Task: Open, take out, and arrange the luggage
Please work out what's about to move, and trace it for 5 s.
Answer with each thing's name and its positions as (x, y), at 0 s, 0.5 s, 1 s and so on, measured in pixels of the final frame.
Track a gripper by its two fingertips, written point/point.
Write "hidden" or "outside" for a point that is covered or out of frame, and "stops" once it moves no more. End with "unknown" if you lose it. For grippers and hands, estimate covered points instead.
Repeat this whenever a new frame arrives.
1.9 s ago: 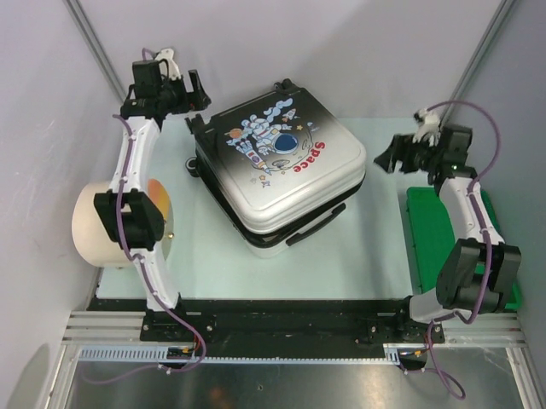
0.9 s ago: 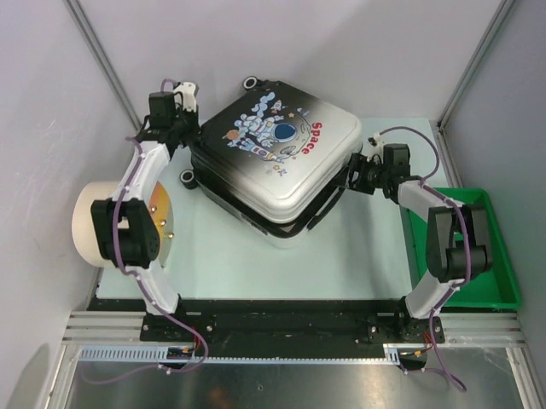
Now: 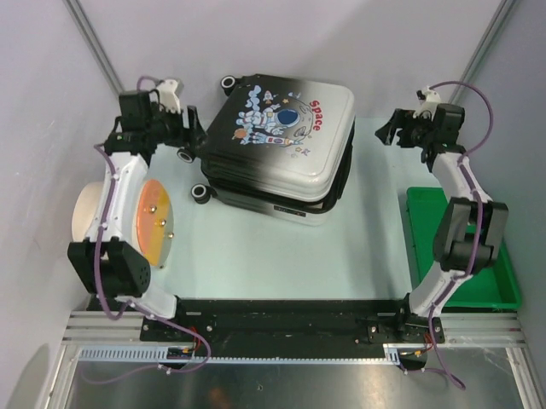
space-print suitcase: (279, 149) (279, 149) (280, 152) (281, 153) (282, 153) (284, 151) (287, 148) (285, 144) (281, 137) (277, 126) (277, 119)
robot's left gripper: (187, 133)/(209, 136) (194, 136)/(205, 136) (201, 160)/(213, 159) (183, 146)/(204, 168) (196, 158)/(203, 182) (202, 159)/(205, 173) (198, 126)/(205, 141) (189, 122)/(204, 144) (219, 162)/(231, 199) (279, 202)/(280, 227) (272, 226)/(272, 226)
robot's right gripper: (375, 133)/(395, 133) (352, 183)/(371, 177) (356, 199)/(375, 188) (354, 208)/(371, 194) (345, 215)/(361, 200) (344, 230)/(359, 209) (307, 205)/(313, 190) (287, 157)/(295, 142) (301, 101)/(313, 88) (307, 56)/(322, 44) (318, 44)/(336, 31)

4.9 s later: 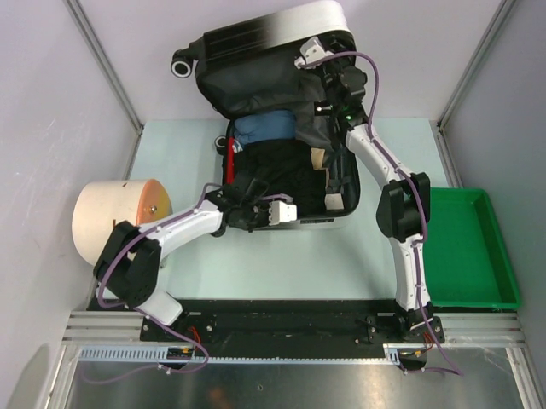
green plastic tray: (462, 247) (462, 247) (462, 247) (462, 247) (462, 247) (457, 244) (443, 233) (432, 220) stops
robot's left gripper: (273, 224)/(273, 224) (270, 233)/(270, 236) (268, 225)/(272, 252) (240, 168)/(258, 197) (224, 176)/(247, 199) (235, 198)/(253, 216) (242, 194)/(258, 208) (267, 179)/(273, 204) (281, 188)/(278, 216) (280, 194)/(274, 223) (280, 199)/(279, 208)
robot's right gripper: (317, 43)/(334, 31) (324, 49)/(347, 32) (323, 67)/(348, 47) (416, 123)/(453, 111) (418, 226)/(447, 224) (405, 233)/(418, 233) (390, 217)/(392, 217) (374, 191)/(396, 190) (358, 183)/(379, 174) (346, 180)/(364, 168) (340, 180)/(357, 166)

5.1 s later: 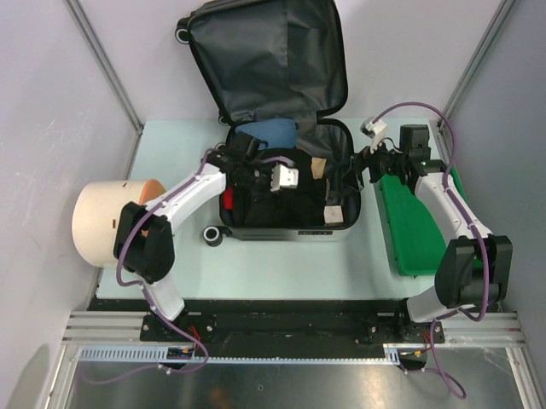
black garment: (279, 188) (278, 188) (276, 185) (275, 182) (274, 183) (273, 184) (273, 184) (273, 184) (273, 183) (275, 172) (303, 144)
robot's left gripper: (279, 193)/(279, 195) (273, 177)/(273, 178) (265, 166)/(265, 167) (260, 165)/(261, 165) (260, 165)/(260, 165) (257, 170)/(257, 171) (259, 177)/(259, 177) (261, 182)/(261, 183) (259, 178)/(258, 184) (239, 157)/(243, 181) (225, 141)/(237, 168)
robot's right gripper: (340, 179)/(356, 164) (309, 182)/(318, 154) (304, 186)/(311, 158) (303, 210)/(306, 181) (284, 217)/(279, 189) (282, 195)/(281, 182) (281, 186)/(283, 159) (280, 190)/(278, 165) (278, 177)/(278, 177) (282, 164)/(282, 162) (309, 136)/(310, 133)

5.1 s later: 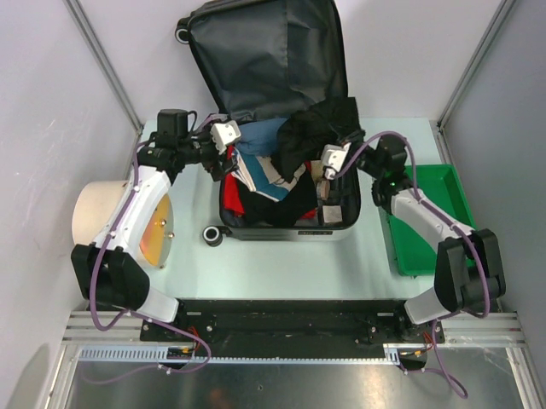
black garment: (314, 135) (361, 146) (408, 158) (432, 186) (425, 223) (425, 225) (425, 225) (426, 227) (438, 222) stops
robot's left gripper: (226, 140)/(239, 166) (234, 138)/(246, 164) (237, 137)/(249, 163) (245, 141)/(256, 167) (248, 145)/(258, 171) (250, 148)/(260, 174) (252, 150)/(262, 176) (255, 153)/(264, 179) stops
robot's right gripper: (327, 129)/(328, 126) (394, 117)/(396, 114) (447, 100)/(450, 98) (444, 180)/(445, 177) (430, 226)/(431, 223) (427, 250)/(436, 225) (425, 248)/(434, 220) (447, 256)/(450, 250) (475, 231)/(478, 226) (456, 243)/(468, 218) (446, 229)/(453, 218)

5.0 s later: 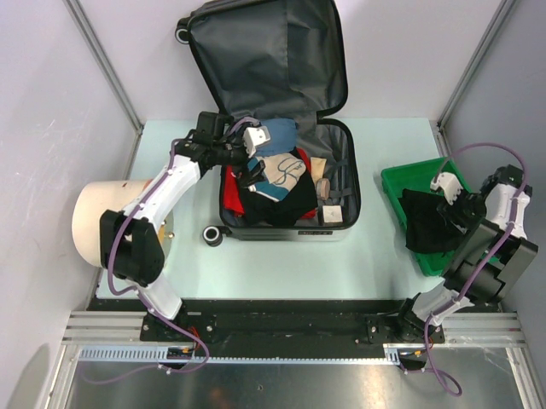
green plastic tray: (440, 215) (440, 215) (440, 215) (430, 210) (413, 203) (409, 201) stops
black garment: (439, 219) (439, 217) (437, 216) (426, 210) (411, 202) stops
blue folded garment: (265, 135) (265, 135) (265, 135) (265, 135) (265, 135) (267, 135) (271, 134) (291, 138) (305, 148) (357, 150) (403, 153)
robot's left gripper: (257, 153)/(267, 178) (258, 153)/(268, 177) (258, 158)/(269, 181) (254, 158)/(267, 179) (240, 137)/(260, 154) (251, 125)/(265, 145) (266, 131)/(267, 132) (290, 131)/(291, 132) (299, 149)/(300, 150) (292, 136)/(305, 155) (278, 127)/(294, 146)
robot's right gripper: (446, 225)/(453, 215) (438, 189)/(457, 176) (426, 227)/(439, 219) (415, 241)/(426, 234) (384, 217)/(400, 209) (404, 181)/(430, 168) (377, 166)/(399, 146) (312, 159)/(323, 126) (299, 170)/(301, 139) (335, 146)/(335, 146) (408, 142)/(408, 142)

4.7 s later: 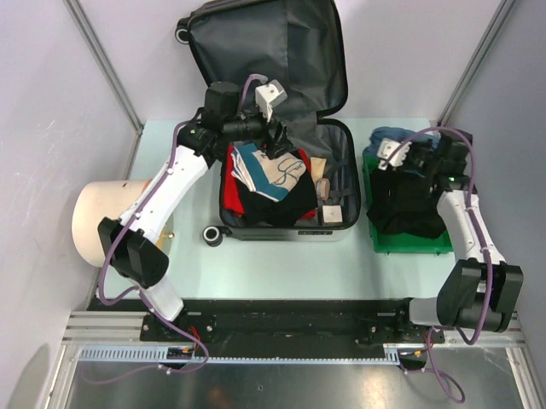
blue folded garment: (404, 148) (402, 158) (402, 165) stops
cream and teal patterned cloth: (269, 174) (269, 174) (269, 174) (269, 174) (272, 176) (275, 177) (276, 176) (287, 177) (296, 189) (308, 199) (390, 179)
robot's left gripper: (282, 126)/(297, 146) (277, 134)/(293, 152) (258, 143)/(276, 161) (259, 165)/(272, 178) (271, 176)/(271, 176) (279, 178)/(291, 191) (284, 185)/(286, 187) (291, 174)/(291, 174) (303, 188)/(303, 188) (308, 195)/(308, 198) (298, 169)/(306, 188)
robot's right gripper: (395, 140)/(395, 140) (399, 154)/(399, 154) (398, 180)/(400, 156) (400, 167)/(416, 138) (398, 169)/(418, 143) (396, 170)/(416, 144) (386, 170)/(405, 143) (326, 187)/(333, 154) (302, 194)/(302, 162) (312, 194)/(312, 193) (420, 167)/(420, 167)

